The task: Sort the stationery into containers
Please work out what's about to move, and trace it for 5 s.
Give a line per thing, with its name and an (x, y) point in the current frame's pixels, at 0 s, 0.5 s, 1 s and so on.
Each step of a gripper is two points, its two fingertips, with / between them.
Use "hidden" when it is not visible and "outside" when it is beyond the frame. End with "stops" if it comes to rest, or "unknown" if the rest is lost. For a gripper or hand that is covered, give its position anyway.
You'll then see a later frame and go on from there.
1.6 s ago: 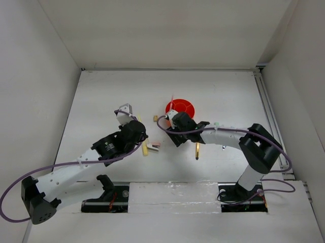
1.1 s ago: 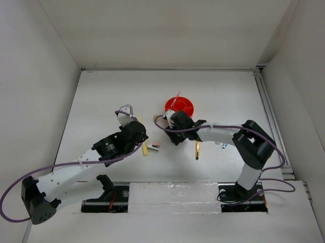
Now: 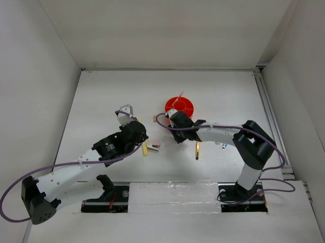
thin yellow pen: (142, 130) (155, 136) (168, 143) (179, 148) (179, 148) (179, 147) stops
robot's left gripper: (143, 130)/(144, 129) (144, 129)/(145, 129) (171, 145)/(172, 145) (179, 148)/(179, 149) (179, 148)/(179, 148) (180, 147)/(180, 147) (179, 146)/(180, 147) (179, 146)/(180, 147) stops
robot's right gripper: (176, 139)/(179, 137) (178, 141)/(178, 141) (189, 107)/(189, 107) (190, 111)/(190, 111) (190, 117)/(190, 117) (188, 119)/(188, 119) (188, 121)/(188, 121) stops

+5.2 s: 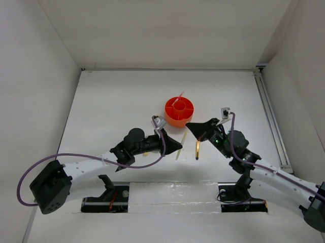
thin yellow pen: (181, 145) (182, 145) (182, 145) (182, 144) (182, 144) (179, 143) (179, 141) (180, 139) (180, 138) (181, 137) (181, 130)
robot's left gripper: (182, 145)/(182, 145) (182, 145)/(182, 145) (182, 145)/(182, 145) (181, 144)/(182, 144) (181, 144)/(182, 144) (179, 141)/(179, 142) (179, 140)/(179, 141) (179, 138)/(180, 138) (179, 137)/(180, 138) (181, 136)/(181, 137) (180, 132)/(181, 133)
robot's right gripper: (187, 123)/(187, 123) (189, 121)/(189, 121) (188, 122)/(188, 122) (188, 123)/(188, 123) (186, 123)/(186, 123) (185, 124)/(185, 124) (184, 123)/(184, 123) (183, 122)/(183, 122) (182, 122)/(182, 122) (184, 121)/(185, 121) (180, 126)/(187, 123)

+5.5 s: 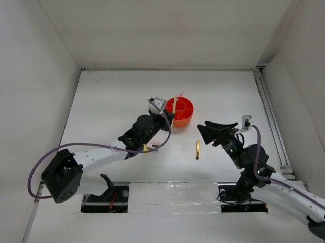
thin yellow pen: (174, 111) (172, 87) (173, 86) (174, 91) (174, 97) (175, 100) stops
green highlighter: hidden (217, 133) (217, 133) (217, 133) (217, 133) (217, 133) (217, 133) (217, 133) (217, 133) (213, 131) (204, 126)
robot's left gripper: (173, 113)/(174, 114) (167, 88)/(168, 89) (174, 90)/(175, 91) (175, 91)/(176, 92) (173, 97)/(175, 99) (167, 95)/(176, 101) (146, 76)/(165, 79) (126, 99)/(143, 90) (123, 118)/(138, 107) (126, 116)/(141, 106) (127, 117)/(143, 107)
robot's right gripper: (197, 125)/(204, 121) (201, 129)/(209, 126) (199, 132)/(208, 128) (196, 132)/(206, 129) (194, 132)/(204, 128) (193, 131)/(204, 128) (194, 126)/(206, 124) (203, 110)/(219, 112) (207, 122)/(223, 125) (207, 128)/(223, 131) (213, 135)/(216, 136)

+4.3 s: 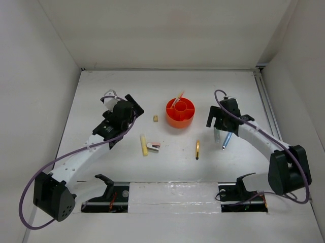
green highlighter: (217, 133) (207, 128) (197, 123) (183, 121) (172, 118) (167, 115) (167, 106) (169, 105) (170, 106) (172, 110) (176, 116)
robot's left gripper: (123, 117)/(139, 106) (127, 116)/(143, 107) (133, 114)/(149, 106) (161, 107)/(172, 106) (165, 108)/(173, 108) (170, 107)/(172, 107) (169, 97)/(171, 97) (171, 95)/(174, 96) (170, 97)/(172, 97) (170, 100)/(172, 100) (162, 103)/(175, 104)
robot's right gripper: (208, 124)/(224, 127) (210, 134)/(219, 136) (209, 134)/(213, 134) (178, 127)/(182, 126) (169, 122)/(172, 120) (163, 120)/(169, 117) (183, 115)/(195, 110) (193, 118)/(206, 115) (194, 118)/(208, 114) (195, 118)/(209, 114) (192, 119)/(206, 115)

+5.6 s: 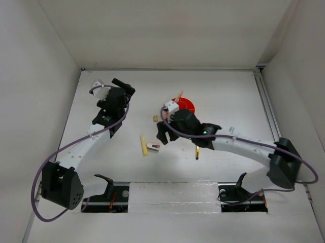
thick yellow highlighter: (144, 145) (144, 145) (144, 145) (144, 145) hidden hidden hidden hidden hidden hidden (142, 131)
robot's left gripper: (118, 100)/(129, 85) (105, 131)/(113, 114) (104, 134)/(113, 117) (104, 134)/(114, 117) (105, 134)/(115, 118) (112, 136)/(123, 121) (113, 135)/(125, 121) (112, 135)/(124, 121) (110, 135)/(122, 121) (118, 132)/(130, 119) (136, 127)/(146, 120)
robot's right gripper: (157, 136)/(168, 128) (140, 139)/(147, 135) (142, 147)/(148, 143) (142, 149)/(148, 144) (140, 152)/(147, 147) (141, 153)/(149, 148) (140, 154)/(148, 148) (140, 153)/(148, 148) (141, 150)/(144, 149) (143, 145)/(147, 143) (143, 136)/(146, 134)

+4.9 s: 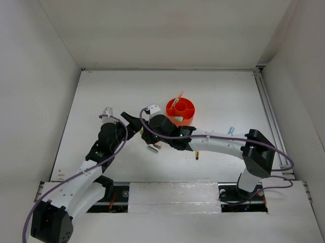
pink pen: (178, 99) (178, 99) (178, 99) (178, 99) (178, 99) (178, 99) (177, 99) (173, 100) (169, 103) stops
thin yellow pen: (176, 101) (176, 101) (176, 101) (176, 101) (176, 101) (175, 101) (174, 101) (171, 103) (168, 106) (167, 108) (167, 109)
green highlighter: (176, 118) (176, 118) hidden (176, 118) (176, 118) (176, 119) (176, 119) (179, 119) (183, 119) stops
thick yellow highlighter: (142, 132) (142, 130) (147, 118) (174, 105) hidden hidden hidden hidden (181, 120) stops
robot's left gripper: (133, 128)/(143, 119) (141, 123)/(142, 122) (147, 110)/(149, 110) (176, 98)/(178, 98) (176, 96)/(178, 96) (172, 100)/(174, 101) (172, 102)/(174, 102) (166, 106)/(180, 111) (159, 99)/(178, 104) (144, 88)/(163, 82) (135, 107)/(152, 96)
robot's right gripper: (143, 135)/(146, 134) (143, 137)/(146, 135) (159, 133)/(169, 128) (188, 124)/(200, 122) (192, 124)/(204, 122) (191, 125)/(203, 123) (190, 125)/(202, 123) (190, 126)/(202, 123) (188, 126)/(200, 124) (189, 126)/(202, 125) (197, 131)/(211, 132)

